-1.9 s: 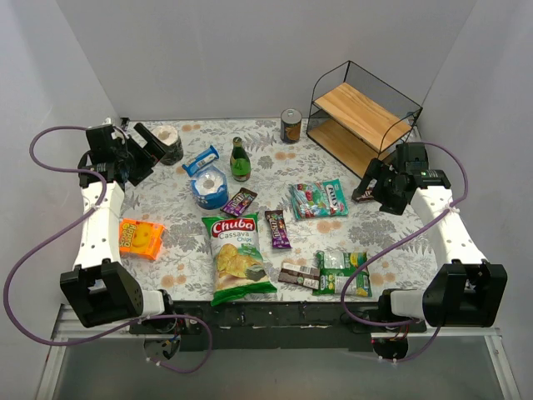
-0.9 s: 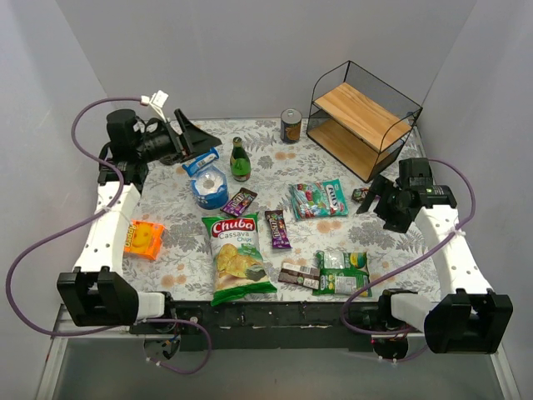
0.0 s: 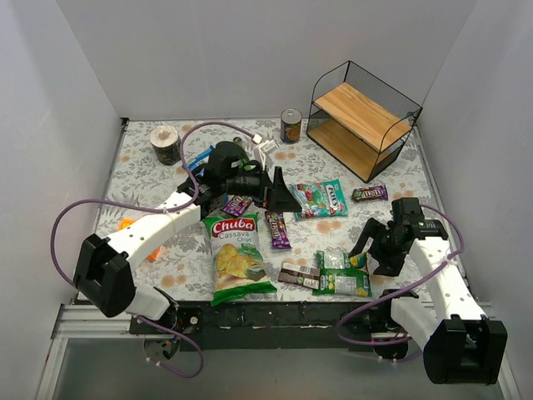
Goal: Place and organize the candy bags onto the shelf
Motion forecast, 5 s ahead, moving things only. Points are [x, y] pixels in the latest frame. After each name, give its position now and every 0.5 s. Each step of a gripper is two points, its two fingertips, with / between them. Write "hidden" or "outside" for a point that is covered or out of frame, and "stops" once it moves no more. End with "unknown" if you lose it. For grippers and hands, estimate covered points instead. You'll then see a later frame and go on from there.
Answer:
green candy bag: [342, 273] [342, 273] [342, 273] [347, 249] [346, 233] [346, 231] [346, 231] [346, 230] [347, 229] [356, 227] [364, 219]
brown and purple M&M's packet: [299, 275] [299, 275] [299, 275] [307, 269] [313, 257] [314, 255] [314, 255] [316, 255] [317, 254] [326, 252] [337, 248]
robot's left gripper: [289, 203]/[302, 208] [295, 214]/[311, 219] [292, 198]/[312, 203] [287, 194]/[309, 198] [284, 191]/[308, 194] [272, 188]/[297, 190] [266, 196]/[291, 195] [266, 198]/[291, 197] [265, 198]/[290, 196] [257, 200]/[283, 196] [254, 207]/[280, 202]
robot's right gripper: [350, 255]/[373, 271] [356, 261]/[376, 274] [366, 266]/[368, 267] [366, 236]/[366, 236] [363, 193]/[368, 195] [353, 215]/[370, 228] [349, 236]/[359, 253] [352, 233]/[357, 244] [358, 238]/[358, 238] [370, 224]/[370, 224] [370, 213]/[370, 213]

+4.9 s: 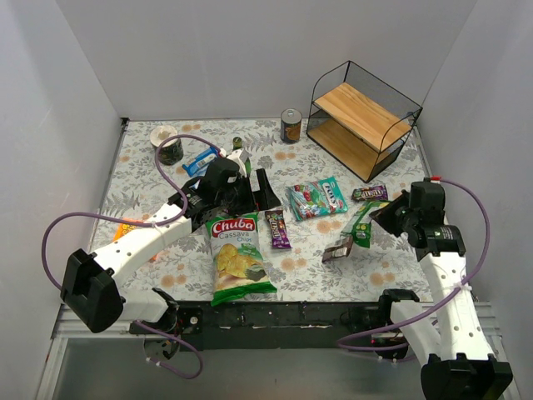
green candy bag: [364, 223] [361, 197] [358, 152] [348, 108] [341, 99] stops
brown and purple M&M's packet: [338, 248] [328, 248] [323, 248] stops
robot's left gripper: [254, 207]/[280, 202] [253, 206]/[279, 202] [255, 196]/[282, 193] [236, 180]/[262, 173] [235, 179]/[261, 173] [234, 181]/[260, 175] [231, 179]/[257, 173] [228, 177]/[255, 170] [222, 170]/[249, 163] [223, 164]/[249, 158] [226, 173]/[251, 169]
robot's right gripper: [372, 214]/[372, 214] [368, 196]/[368, 196] [366, 138]/[366, 138] [353, 98]/[353, 98] [349, 88]/[349, 88] [352, 101]/[352, 101] [350, 97]/[363, 109] [345, 71]/[363, 83] [345, 122]/[364, 132] [339, 210]/[348, 225] [334, 216]/[338, 234]

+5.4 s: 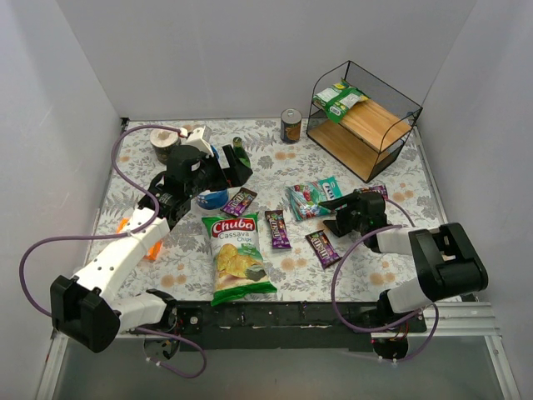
teal candy bag: [316, 198] [316, 198] [315, 195] [315, 199] [327, 181] [348, 146] [368, 111] [371, 110] [373, 113] [373, 115] [376, 119]
robot's right gripper: [321, 204]/[325, 221] [321, 202]/[324, 215] [324, 207]/[325, 208] [327, 210]/[327, 210] [329, 182]/[329, 182] [343, 136]/[343, 136] [371, 109]/[371, 109] [380, 110]/[380, 110] [383, 117]/[383, 117] [386, 104]/[393, 113] [395, 97]/[402, 108]

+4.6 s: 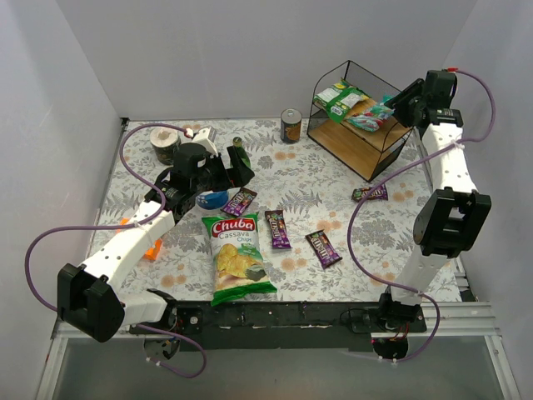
brown and purple M&M's packet: [323, 248] [323, 248] [323, 248] [323, 248] [323, 248] [323, 248] [322, 248] [321, 248] [319, 237] [317, 224] [316, 195]
robot's left gripper: [228, 178]/[253, 173] [229, 178]/[254, 173] [234, 178]/[259, 174] [244, 185]/[267, 182] [247, 190]/[268, 186] stops
robot's right gripper: [387, 103]/[394, 113] [397, 93]/[405, 104] [334, 130]/[354, 137] [324, 220]/[341, 225] [330, 246]/[345, 253] [330, 255]/[340, 259] [332, 256]/[345, 260] [326, 252]/[335, 254] [325, 260]/[326, 261] [324, 245]/[324, 245] [321, 204]/[321, 204]

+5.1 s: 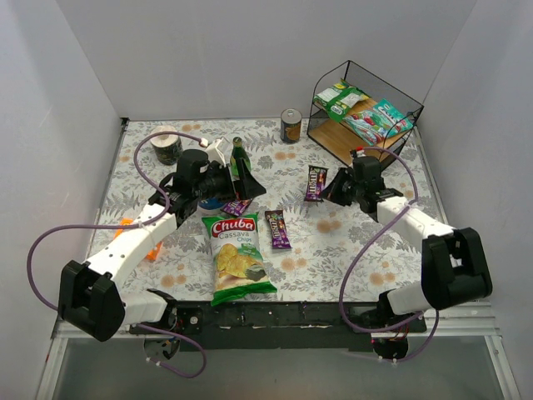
brown and purple M&M's packet: [316, 183] [312, 151] [313, 132] [318, 127] [322, 127] [322, 128] [321, 129] [326, 133] [328, 137] stops
robot's right gripper: [320, 194]/[320, 194] [313, 161]/[313, 161] [314, 138]/[314, 138] [324, 135]/[324, 135] [329, 136]/[329, 136] [327, 133]/[332, 137] [317, 144]/[327, 147] [327, 140]/[338, 133] [321, 151]/[327, 139] [319, 167]/[323, 156] [320, 158]/[325, 149]

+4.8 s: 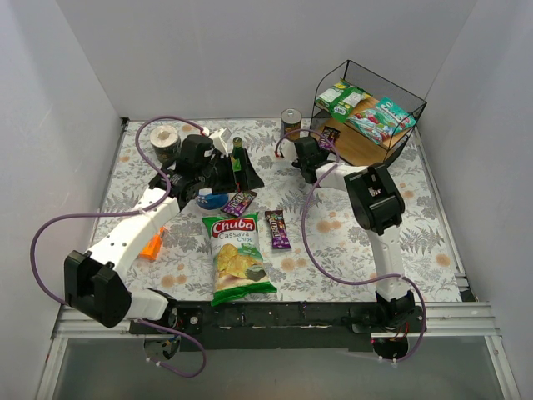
robot's left gripper: [239, 187]/[263, 183] [239, 190]/[264, 186] [239, 192]/[263, 187] [238, 193]/[263, 189] [239, 194]/[264, 189] [238, 192]/[263, 188] [234, 189]/[259, 184] [226, 183]/[252, 178] [226, 198]/[252, 191] stops
robot's right gripper: [320, 161]/[324, 151] [321, 153]/[323, 148] [322, 141]/[322, 141] [322, 136]/[322, 136] [320, 137]/[322, 134] [311, 141]/[319, 132] [303, 153]/[313, 143] [295, 219]/[304, 207] [282, 266]/[288, 254] [282, 256]/[286, 248] [278, 249]/[283, 239]

